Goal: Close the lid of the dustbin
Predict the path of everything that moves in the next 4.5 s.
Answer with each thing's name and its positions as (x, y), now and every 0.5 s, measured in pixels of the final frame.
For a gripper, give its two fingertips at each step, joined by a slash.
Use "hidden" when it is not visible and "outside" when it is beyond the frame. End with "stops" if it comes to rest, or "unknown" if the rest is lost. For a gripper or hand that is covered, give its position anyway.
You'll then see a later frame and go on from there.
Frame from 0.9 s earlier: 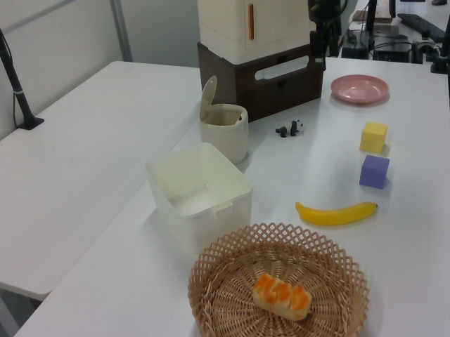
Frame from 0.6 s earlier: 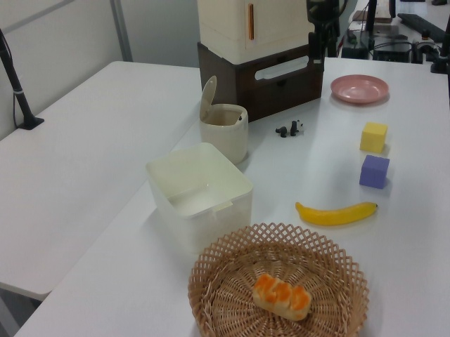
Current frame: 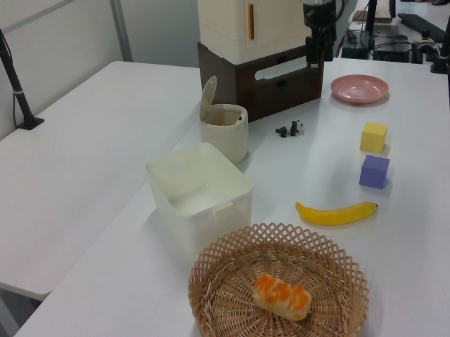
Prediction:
cream dustbin lid: (208, 98) (208, 98) (208, 98) (208, 98) (208, 98) (212, 101) (220, 109) (223, 115) stops
gripper: (330, 63)/(318, 76) (298, 65)/(292, 70) (241, 68)/(241, 68) (205, 57)/(204, 57) (201, 75)/(201, 76) (212, 81)/(212, 81) (232, 107)/(231, 107) (234, 114)/(234, 115) (257, 93)/(256, 95) (330, 66)/(322, 78)

